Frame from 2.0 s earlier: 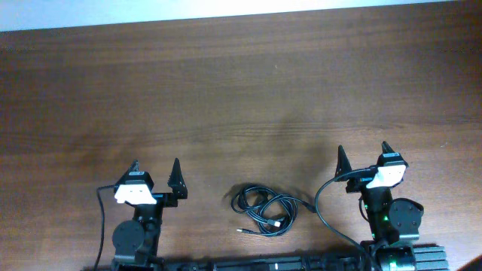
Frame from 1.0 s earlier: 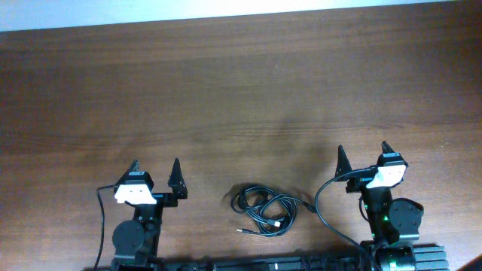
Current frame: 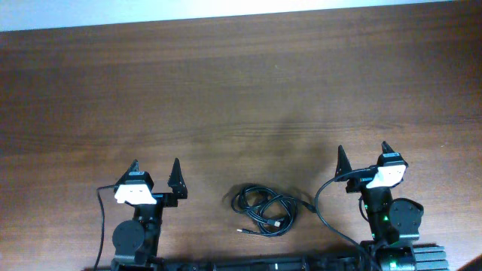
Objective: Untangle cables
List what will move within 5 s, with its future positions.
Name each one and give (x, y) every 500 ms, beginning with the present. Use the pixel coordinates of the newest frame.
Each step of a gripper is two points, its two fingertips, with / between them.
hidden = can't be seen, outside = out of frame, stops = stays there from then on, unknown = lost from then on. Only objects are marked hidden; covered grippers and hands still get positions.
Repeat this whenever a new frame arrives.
robot's left gripper: (139, 160)/(176, 159) (139, 160)/(176, 159) (139, 160)/(176, 159) (139, 160)/(176, 159) (139, 160)/(176, 159) (140, 163)/(177, 162) (137, 164)/(177, 164) (138, 160)/(177, 160) (146, 154)/(185, 156) (160, 146)/(196, 153) (163, 145)/(199, 152)

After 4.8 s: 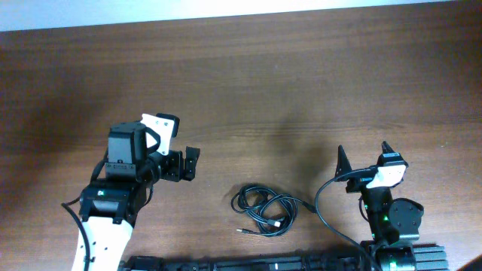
robot's left gripper: (163, 145)/(199, 152) (163, 145)/(199, 152) (169, 142)/(204, 151) (188, 133)/(222, 146) (195, 136)/(227, 149) (194, 139)/(226, 151) (194, 137)/(227, 149) (195, 137)/(227, 149) (194, 137)/(227, 150) (194, 138)/(226, 150) (188, 136)/(221, 148)
robot's right gripper: (341, 147)/(380, 143) (341, 147)/(380, 143) (341, 147)/(380, 143) (341, 147)/(380, 143) (341, 147)/(380, 143) (341, 147)/(380, 143) (341, 147)/(380, 143) (326, 154)/(362, 141) (327, 154)/(364, 139) (311, 161)/(338, 144) (279, 194)/(294, 167)

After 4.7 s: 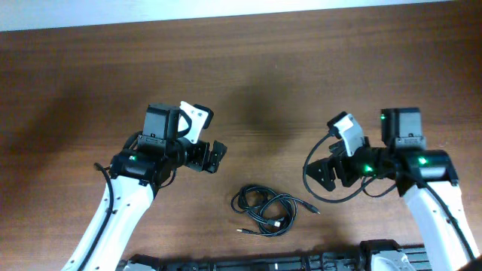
tangled black cables: (267, 210) (267, 210) (267, 210) (267, 210) (273, 201) (275, 165) (265, 144) (263, 140) stops
robot's left gripper: (193, 137)/(225, 150) (181, 136)/(216, 147) (168, 138)/(204, 144) (168, 138)/(204, 144) (168, 139)/(204, 145) (173, 138)/(208, 145) (180, 135)/(214, 143) (190, 130)/(222, 137) (229, 128)/(255, 138) (224, 130)/(251, 132) (232, 126)/(254, 124)
robot's right gripper: (304, 169)/(327, 150) (267, 206)/(278, 176) (252, 215)/(260, 185) (248, 234)/(253, 206) (250, 217)/(250, 217) (260, 159)/(260, 159) (243, 127)/(263, 114) (268, 131)/(298, 121) (293, 130)/(324, 129) stops

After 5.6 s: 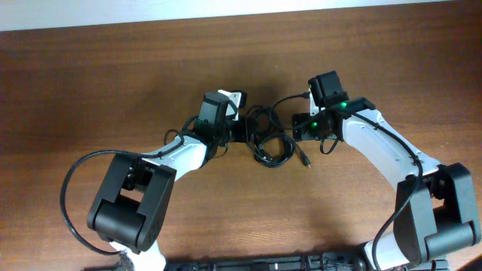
tangled black cables: (271, 139) (273, 117) (269, 102) (263, 97) (252, 108) (262, 96) (275, 97) (278, 98) (285, 101) (293, 105) (295, 109)
robot's left gripper: (257, 124)/(257, 124) (268, 91)/(268, 91) (248, 78)/(248, 78) (260, 86)/(260, 87) (240, 107)/(241, 107) (251, 82)/(251, 82) (264, 91)/(264, 91) (265, 93)/(265, 93) (278, 98)/(278, 98) (289, 107)/(289, 108) (291, 109)/(291, 109)
robot's right gripper: (295, 131)/(321, 131) (294, 129)/(321, 124) (302, 118)/(338, 107) (298, 121)/(333, 114) (298, 121)/(333, 113) (297, 121)/(332, 114) (296, 121)/(331, 113) (308, 115)/(341, 114) (304, 111)/(322, 115) (306, 111)/(315, 114) (307, 113)/(307, 113)

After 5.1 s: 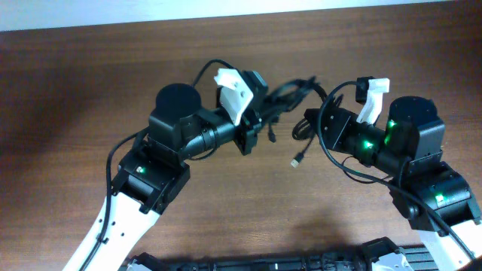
tangled black cables: (295, 110) (275, 102) (269, 107) (265, 111) (263, 114) (262, 119) (264, 119) (260, 101) (216, 88) (178, 72) (238, 94)
robot's left gripper: (281, 101)/(281, 101) (227, 92)/(227, 92) (210, 98)/(210, 98) (197, 102)/(197, 102) (189, 104)/(189, 104) (192, 96)/(193, 96) (202, 95)/(202, 95) (166, 72)/(167, 72) (122, 68)/(123, 68) (158, 61)/(158, 61) (208, 70)/(208, 70)
robot's right gripper: (307, 113)/(308, 113) (316, 116)/(316, 116) (327, 120)/(327, 120) (331, 122)/(331, 122) (338, 124)/(338, 124) (333, 134)/(334, 134) (315, 148)/(315, 148) (336, 131)/(336, 131) (340, 132)/(344, 131) (325, 132)/(367, 126) (307, 143)/(343, 127)

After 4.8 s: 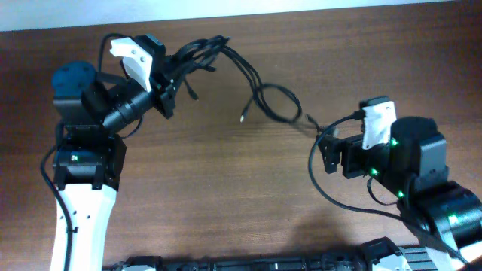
tangled black cables: (236, 77) (242, 120) (265, 127) (278, 128) (274, 105) (242, 89) (226, 90) (214, 96) (207, 109) (238, 143) (253, 175)
robot's left gripper: (191, 59)/(191, 59) (217, 91)/(217, 91) (235, 98)/(235, 99) (249, 102)/(249, 102) (216, 72)/(216, 72) (144, 58)/(144, 59) (123, 62)/(123, 62) (108, 70)/(109, 70) (135, 78)/(135, 78) (215, 112)/(215, 112) (234, 148)/(234, 148)
robot's right gripper: (319, 137)/(359, 127) (288, 155)/(314, 128) (283, 148)/(293, 133) (286, 140)/(286, 140) (332, 125)/(332, 125) (356, 127)/(356, 127) (351, 125)/(351, 125) (330, 114)/(334, 114) (298, 115)/(326, 105) (277, 179)/(285, 138) (272, 169)/(279, 129)

